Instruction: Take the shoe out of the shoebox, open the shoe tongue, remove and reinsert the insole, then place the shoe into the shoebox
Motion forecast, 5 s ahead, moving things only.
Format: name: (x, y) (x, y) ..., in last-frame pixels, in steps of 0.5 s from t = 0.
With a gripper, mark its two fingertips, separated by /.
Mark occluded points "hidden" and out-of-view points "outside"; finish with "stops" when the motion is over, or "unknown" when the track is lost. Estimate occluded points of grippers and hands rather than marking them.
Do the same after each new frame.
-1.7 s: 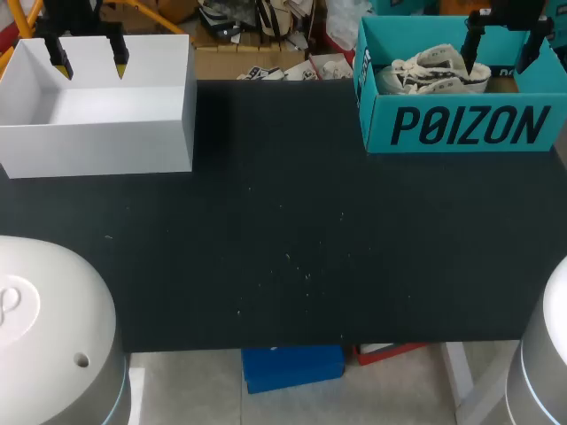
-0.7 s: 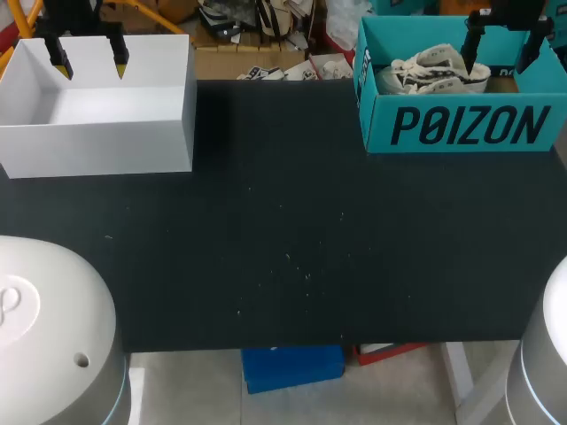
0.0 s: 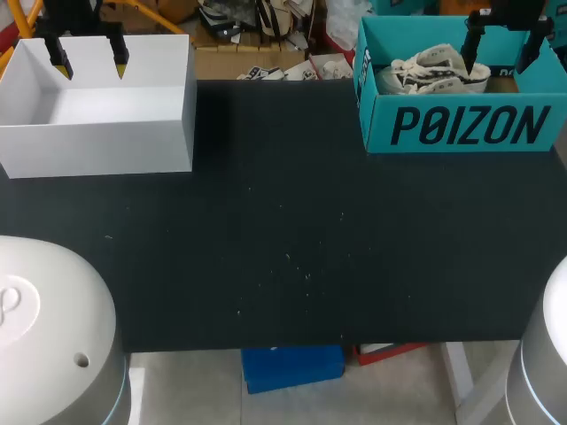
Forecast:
robot's right gripper: (470, 72)/(515, 72) (470, 72)/(515, 72) (477, 71)/(518, 61) (489, 79)/(515, 55) (486, 74)/(490, 43) (485, 76)/(470, 44) (467, 68)/(458, 48) (453, 76)/(449, 65) (449, 90)/(446, 81) (442, 105)/(439, 96) (437, 109)/(435, 102)

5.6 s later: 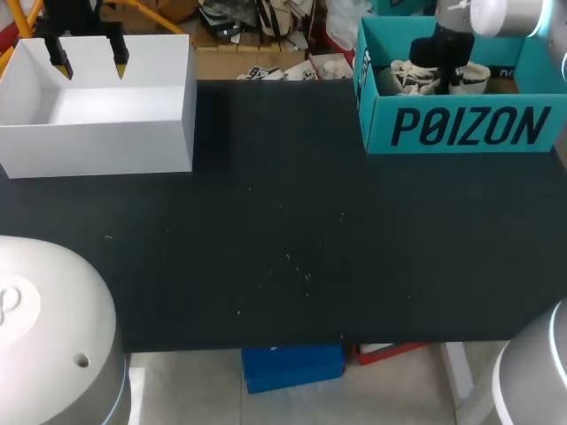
black and white canvas sneaker: (444, 105) (449, 84) (454, 63) (444, 50) (410, 50) (329, 114) (276, 165) (261, 211) (271, 225) stops
robot's right gripper: (435, 104)/(435, 103) (446, 81)/(446, 81) (457, 50)/(457, 49) (446, 29)/(446, 29) (404, 35)/(404, 35) (325, 99)/(325, 99) (272, 150)/(272, 150) (261, 198)/(261, 197) (270, 212)/(270, 211) (271, 214)/(271, 212) (269, 203)/(272, 178)

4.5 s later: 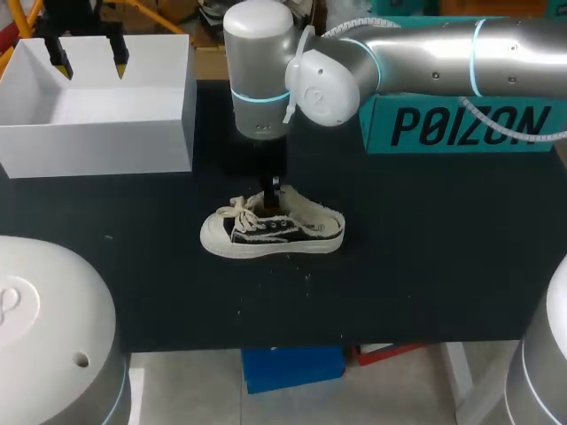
robot's right gripper: (271, 214)/(271, 212) (269, 203)/(272, 178) (286, 194)/(286, 159) (314, 196)/(313, 159) (316, 197)/(315, 160) (316, 197)/(315, 160) (316, 209)/(316, 171) (327, 221)/(328, 182) (327, 224)/(328, 186) (333, 233)/(334, 195) (331, 238)/(335, 202)

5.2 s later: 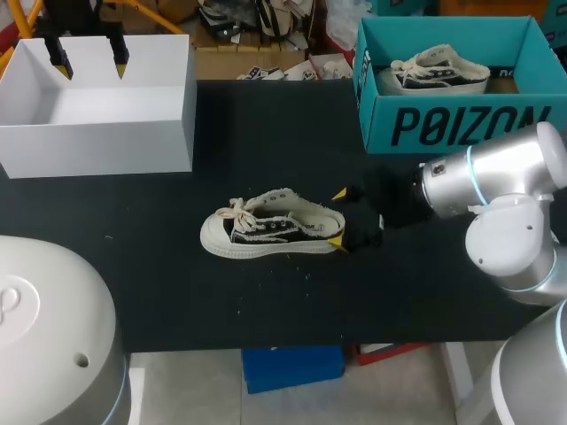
robot's left gripper: (72, 75)/(118, 76) (72, 75)/(118, 76) (72, 75)/(118, 76) (72, 75)/(118, 76) (72, 75)/(118, 76) (72, 79)/(118, 79) (97, 101)/(146, 103) (102, 108)/(152, 110) (154, 135)/(204, 136) (172, 140)/(220, 142) (205, 161)/(254, 165)
robot's right gripper: (328, 243)/(332, 207) (325, 245)/(329, 211) (318, 247)/(321, 213) (315, 251)/(317, 217) (312, 250)/(313, 220) stops

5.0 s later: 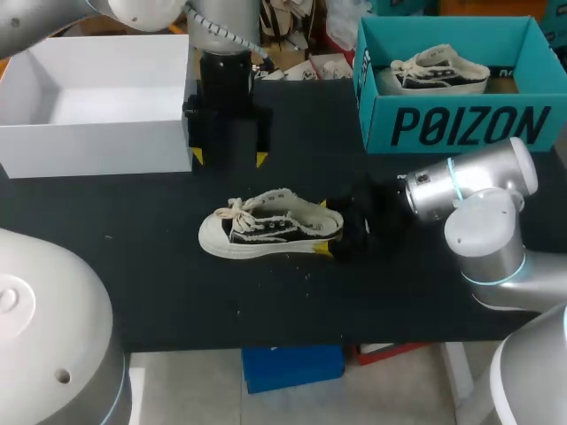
robot's left gripper: (205, 161)/(254, 165) (237, 182)/(284, 191) (257, 194)/(301, 208) (260, 199)/(300, 217) (254, 203)/(292, 223) (253, 211)/(284, 229) (269, 219)/(272, 221) (272, 212)/(273, 213) (259, 197)/(260, 198) (239, 198)/(240, 198) (226, 204)/(227, 205)

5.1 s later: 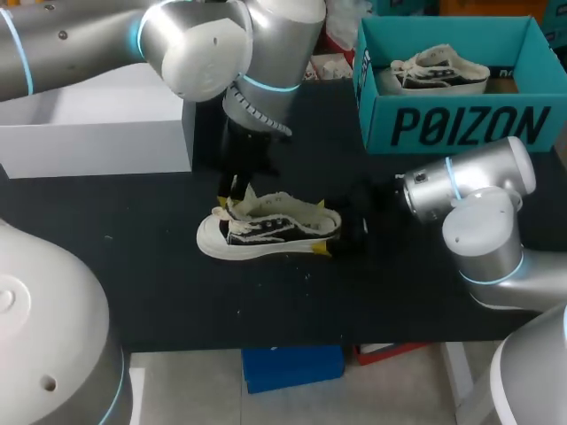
robot's left gripper: (224, 206)/(225, 206) (217, 213)/(218, 213) (206, 213)/(223, 218) (200, 193)/(244, 206) (241, 176)/(264, 190) (271, 178)/(271, 178) (272, 188)/(272, 188) (263, 185)/(263, 185) (273, 190)/(273, 190) (269, 197)/(269, 197) (274, 200)/(274, 200)

